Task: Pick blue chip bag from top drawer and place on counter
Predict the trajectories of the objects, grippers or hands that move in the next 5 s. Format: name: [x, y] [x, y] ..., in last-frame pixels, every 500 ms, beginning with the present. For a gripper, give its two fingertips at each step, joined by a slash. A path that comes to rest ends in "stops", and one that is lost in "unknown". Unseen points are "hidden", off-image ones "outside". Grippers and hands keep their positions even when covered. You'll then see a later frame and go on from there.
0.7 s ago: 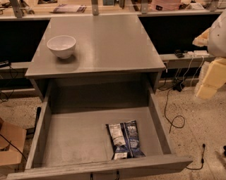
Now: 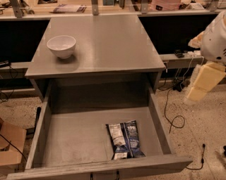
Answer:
blue chip bag: [125, 141] [125, 141] [125, 141] [125, 141] [125, 141] [125, 141] [125, 141] [125, 139] [126, 136] [127, 130] [132, 109]
robot gripper: [188, 102]/[190, 44] [160, 112]/[171, 60] [146, 119]/[159, 71] [138, 124]/[153, 81] [133, 134]/[147, 95] [127, 147]/[140, 111] [121, 157]/[133, 124] [120, 151]/[130, 128] [120, 145]/[126, 132] [121, 136]/[125, 130] [127, 116]/[130, 111]

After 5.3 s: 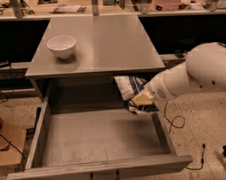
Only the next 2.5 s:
blue chip bag: [136, 94] [135, 71] [132, 69] [117, 54] [105, 46] [99, 41]
robot gripper: [131, 102]/[135, 96] [132, 78]/[136, 72] [129, 75]/[132, 70] [115, 61]/[118, 56] [105, 52]/[108, 48] [99, 47]/[102, 43]

